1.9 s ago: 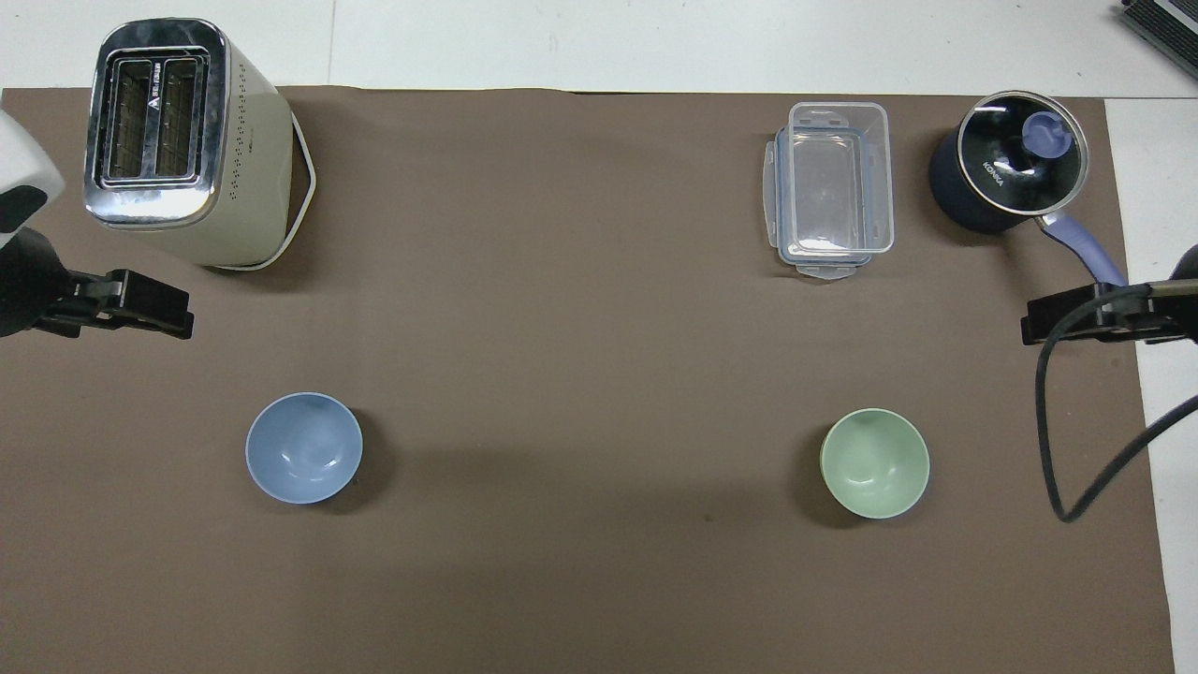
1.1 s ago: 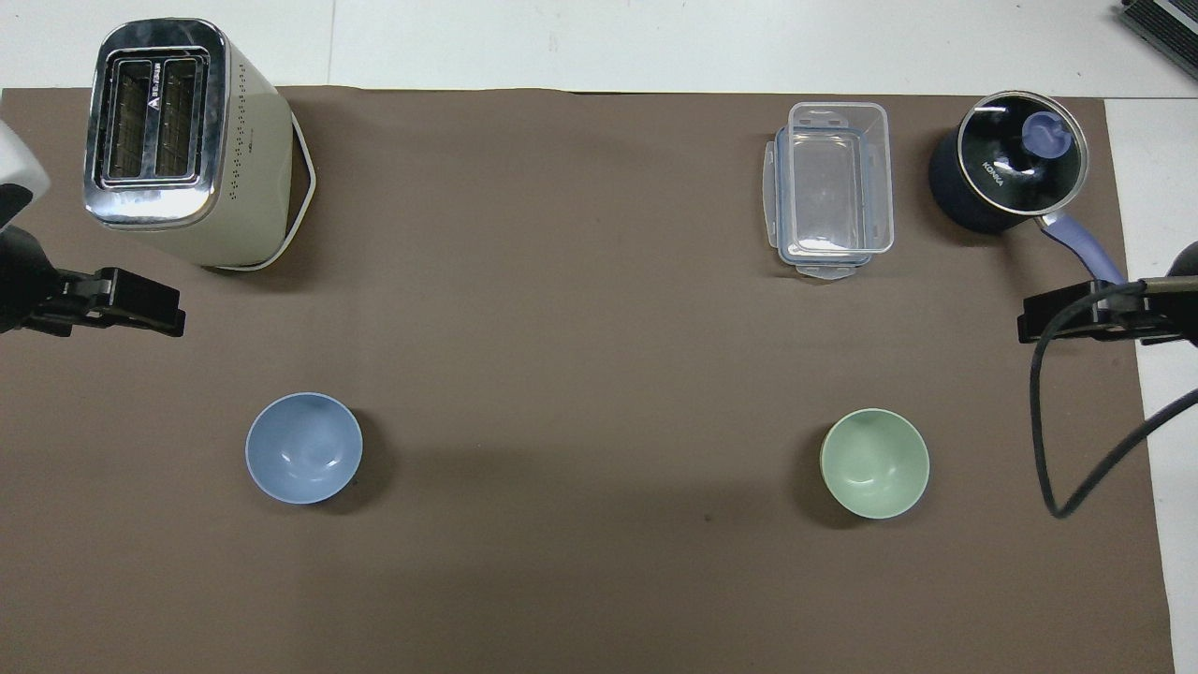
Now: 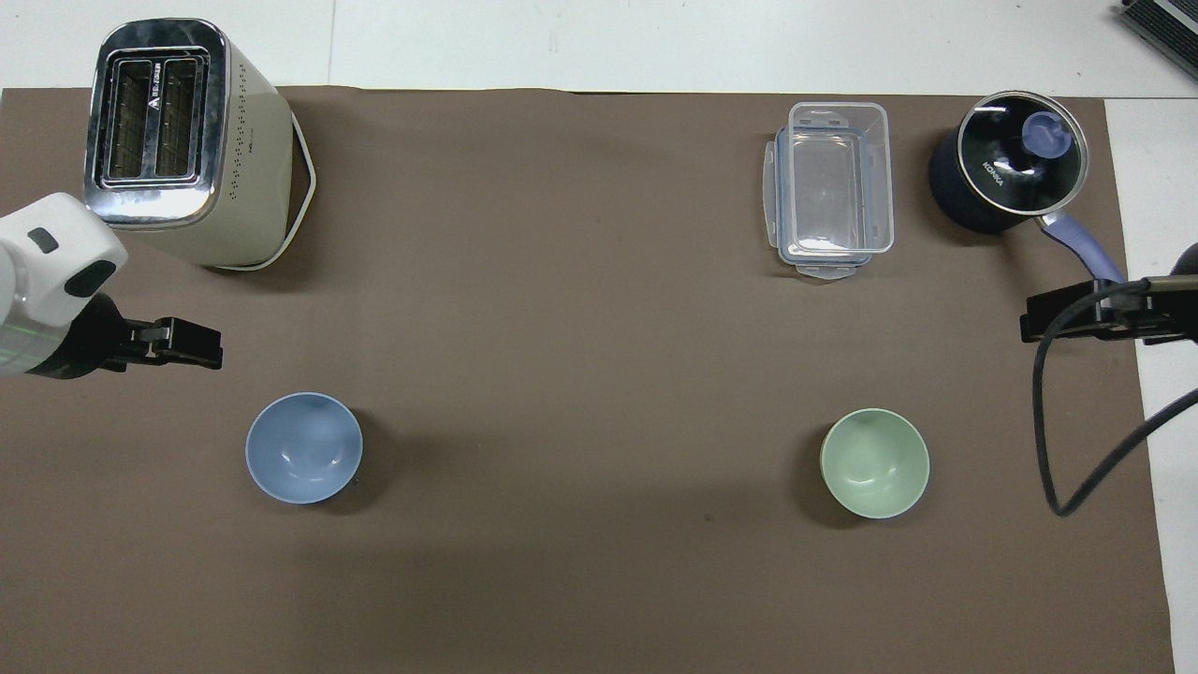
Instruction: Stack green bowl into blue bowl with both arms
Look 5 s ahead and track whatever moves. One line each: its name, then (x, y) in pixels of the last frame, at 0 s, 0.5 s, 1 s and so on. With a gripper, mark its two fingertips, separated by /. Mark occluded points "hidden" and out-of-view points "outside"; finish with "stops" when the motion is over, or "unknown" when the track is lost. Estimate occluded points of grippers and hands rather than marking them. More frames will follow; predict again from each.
blue bowl: (303, 447) (303, 447) (303, 447) (299, 426) (325, 406) (401, 405) (492, 429) (528, 446) stops
robot's left gripper: (216, 360)/(128, 364) (254, 394)/(178, 398) (288, 427)/(225, 430) (259, 426)/(252, 427) (250, 398)/(247, 399) (358, 400)/(354, 400) (456, 425)/(453, 425) (498, 425)/(458, 422) (421, 363)/(348, 364) (281, 325)/(195, 327) (176, 326)/(74, 329)
robot's right gripper: (1143, 331)/(1028, 330) (1143, 332)/(1027, 330) (1145, 332)/(1029, 330) (1145, 332)/(1029, 330) (1142, 331)/(1027, 328) (1144, 327)/(1029, 322) (1144, 328)/(1030, 323) (1144, 329)/(1030, 323) (1135, 332)/(1023, 326) (1067, 378)/(970, 373) (1023, 415)/(939, 413)

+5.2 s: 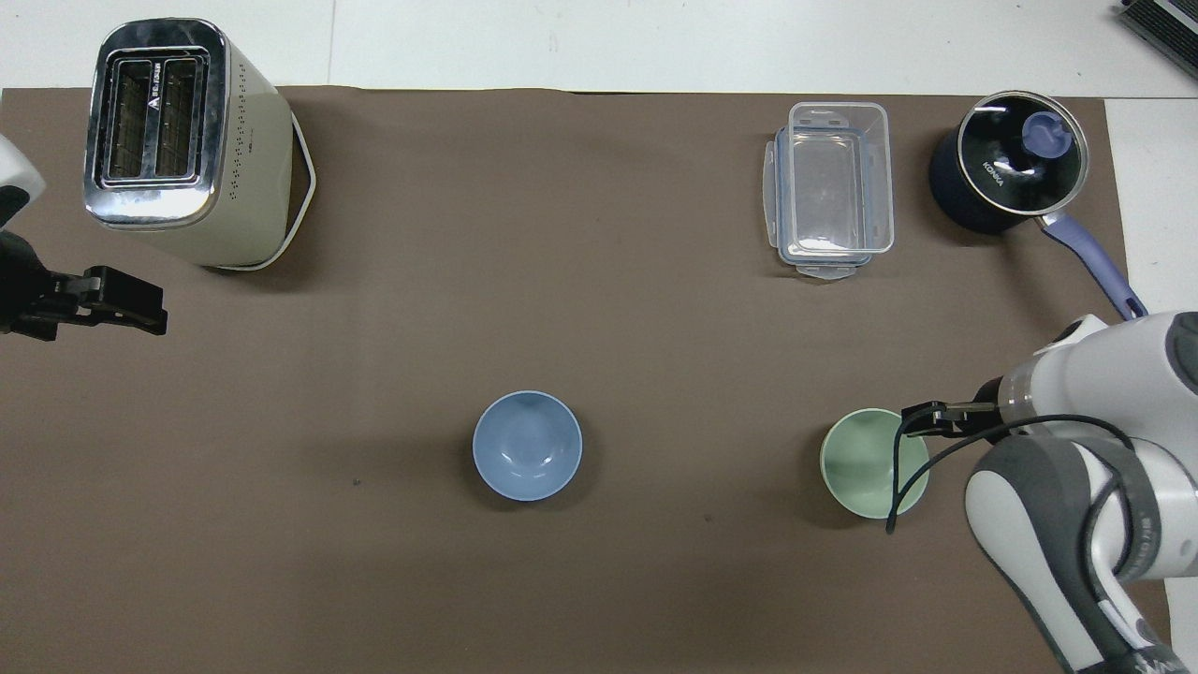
green bowl: (874, 462) (874, 462) (874, 462) (873, 462) (865, 462) (820, 453) (667, 464) (542, 464) (504, 456) (514, 448) (521, 446)
robot's right gripper: (990, 431)/(914, 429) (965, 444)/(896, 444) (950, 455)/(894, 458) (929, 460)/(905, 461) (916, 462)/(913, 462) (865, 453)/(862, 453) (723, 464)/(720, 464) (591, 469)/(587, 469) (565, 463)/(562, 462) (574, 456)/(571, 455) (581, 455)/(578, 455)

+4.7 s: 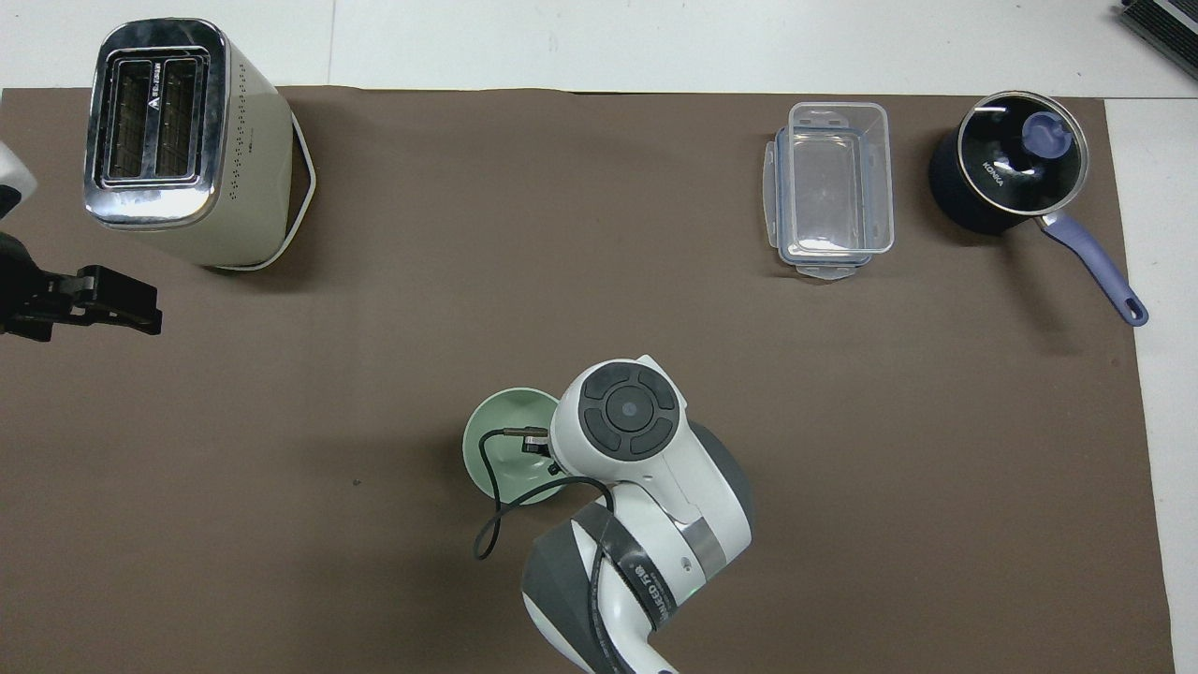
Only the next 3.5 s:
robot's right gripper: (579, 455)/(576, 455) (583, 456)/(579, 455) (602, 454)/(557, 449) (710, 408)/(628, 395) (879, 337)/(789, 320) (1052, 291)/(949, 273) (1129, 287)/(1018, 273) (1131, 288)/(1019, 277)

